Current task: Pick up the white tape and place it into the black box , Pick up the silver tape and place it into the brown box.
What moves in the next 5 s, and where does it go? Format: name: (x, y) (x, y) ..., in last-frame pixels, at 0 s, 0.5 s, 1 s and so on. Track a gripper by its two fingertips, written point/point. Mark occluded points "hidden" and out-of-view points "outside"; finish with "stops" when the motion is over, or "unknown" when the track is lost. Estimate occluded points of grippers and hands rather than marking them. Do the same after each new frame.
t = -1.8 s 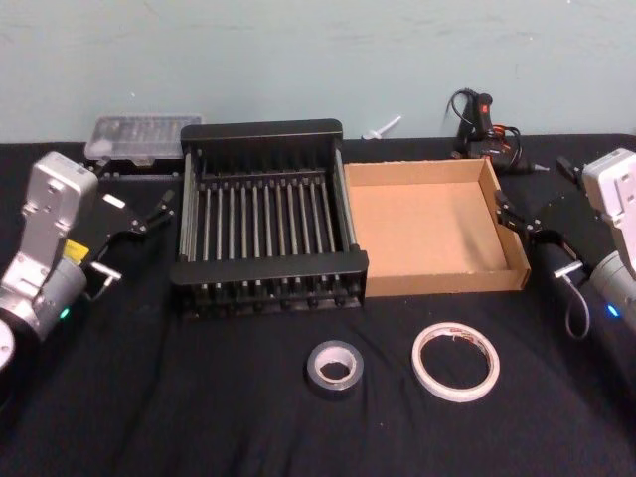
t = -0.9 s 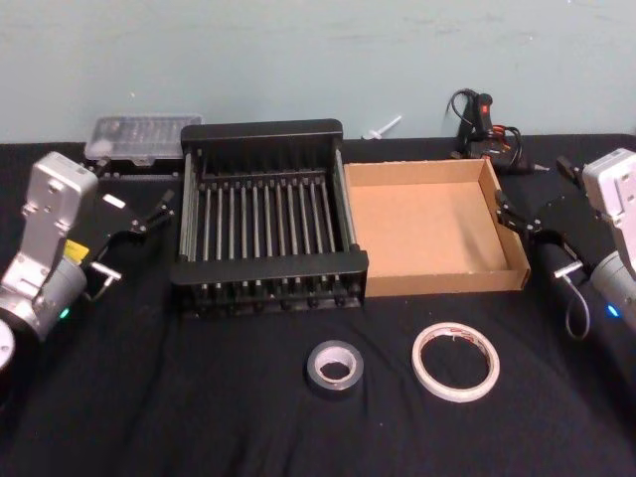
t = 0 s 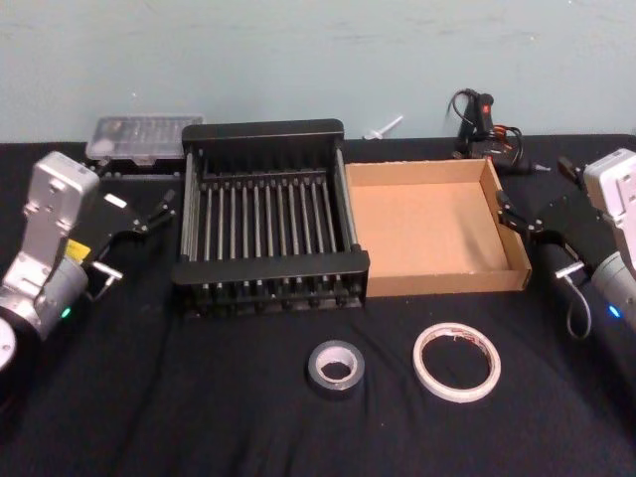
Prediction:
robot's right gripper: (505, 192)/(563, 163) (497, 198)/(554, 170) (483, 234)/(539, 206) (464, 285)/(517, 255) (459, 320)/(509, 290) (455, 342)/(502, 313) (452, 345)/(499, 316) (449, 349)/(495, 319) (448, 351)/(495, 321) (449, 350)/(494, 321) (458, 343)/(483, 327)

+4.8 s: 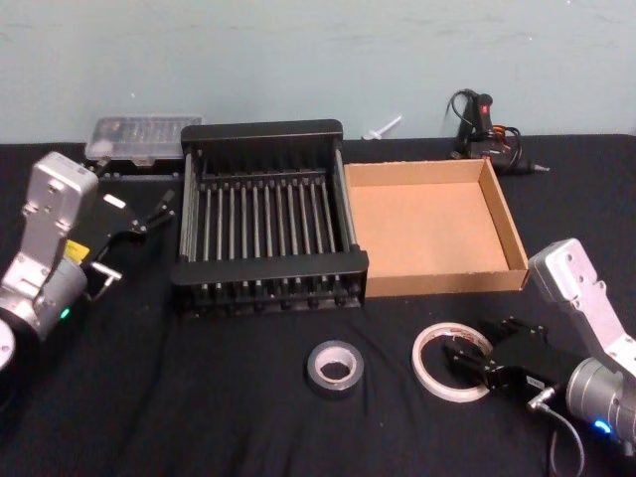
white tape roll: (456, 363) (453, 364) (449, 365) (453, 342) (469, 280) (445, 212) (389, 171) (330, 151) (305, 163) (286, 179) (294, 211)
robot's right gripper: (453, 347)/(488, 324) (467, 339)/(478, 332) (471, 338)/(477, 335) (478, 314)/(483, 310) (494, 254)/(499, 251) (472, 184)/(477, 180) (413, 139)/(418, 136) (343, 121)/(348, 117) (306, 138)/(311, 134) (303, 143)/(308, 138) (293, 149)/(314, 129)

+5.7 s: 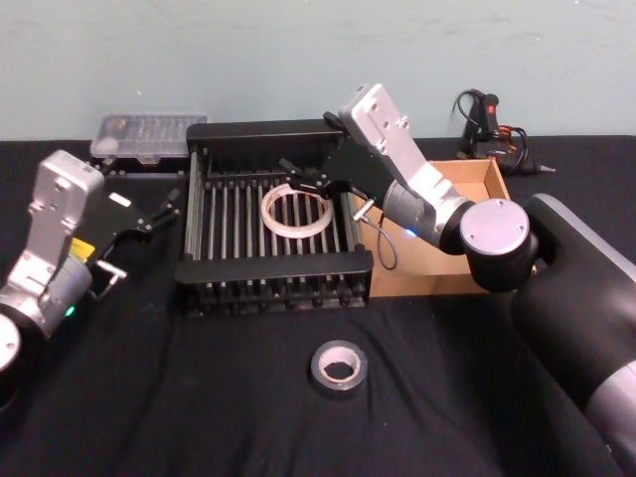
robot's right gripper: (283, 160)/(325, 118) (291, 160)/(333, 118) (320, 167)/(363, 123) (355, 218)/(399, 171) (357, 287)/(393, 239) (343, 341)/(373, 293) (336, 358)/(365, 310) (330, 363)/(358, 315) (327, 362)/(355, 315) (329, 358)/(353, 318) (336, 347)/(347, 328)

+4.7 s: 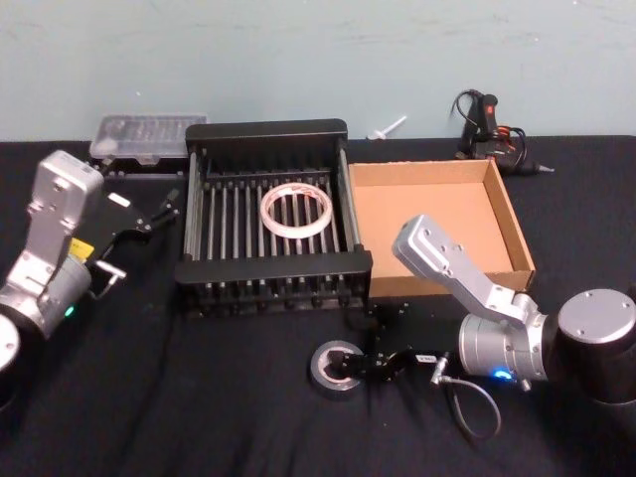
silver tape roll: (339, 370) (344, 362) (342, 360) (360, 327) (394, 263) (417, 205) (417, 185) (410, 191) (406, 200) (405, 213) (405, 213)
robot's right gripper: (331, 354)/(351, 321) (339, 343)/(346, 331) (340, 337)/(344, 329) (352, 315)/(357, 306) (400, 243)/(406, 236) (437, 168)/(445, 164) (431, 161)/(439, 159) (422, 179)/(430, 177) (420, 182)/(428, 180) (408, 184)/(437, 175) (400, 187)/(446, 173)

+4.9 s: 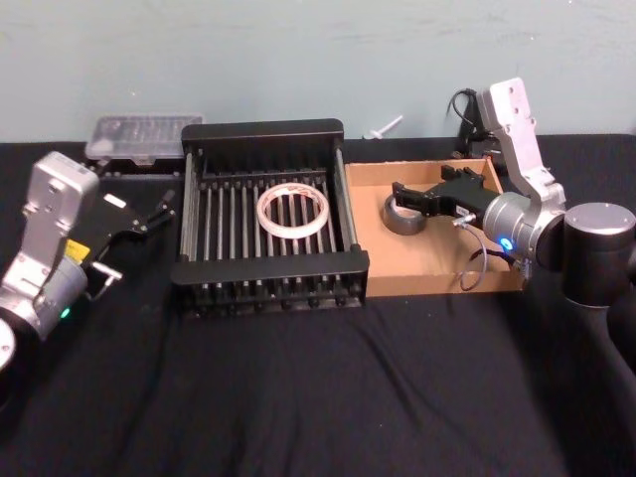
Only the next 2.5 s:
robot's right gripper: (400, 187)/(446, 173) (400, 186)/(447, 172) (418, 168)/(469, 151) (431, 173)/(482, 152) stops

